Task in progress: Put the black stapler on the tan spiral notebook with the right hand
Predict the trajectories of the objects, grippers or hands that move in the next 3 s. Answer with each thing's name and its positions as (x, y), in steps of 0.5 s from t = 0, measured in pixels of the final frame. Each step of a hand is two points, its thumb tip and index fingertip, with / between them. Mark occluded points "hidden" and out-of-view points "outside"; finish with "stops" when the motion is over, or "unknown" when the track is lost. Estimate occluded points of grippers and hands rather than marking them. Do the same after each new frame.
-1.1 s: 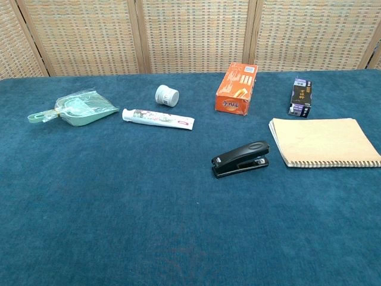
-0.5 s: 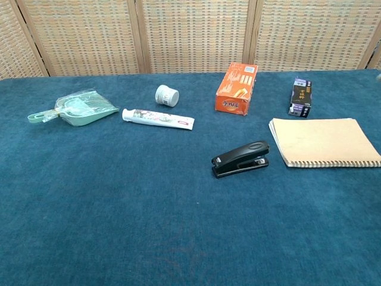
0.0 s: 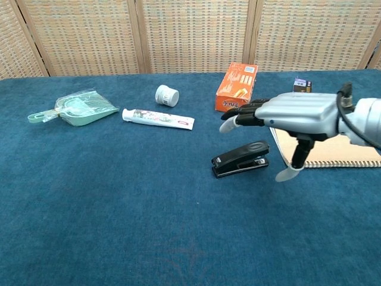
black stapler: (240, 159) (240, 159) (240, 155) (273, 127) (312, 117) (321, 138) (321, 138)
right robot hand: (278, 178)/(221, 130) (257, 180)/(219, 148) (244, 167)/(224, 148) (273, 136)/(258, 120) (312, 125)/(297, 110) (327, 141)/(301, 117) (338, 137)/(295, 97)

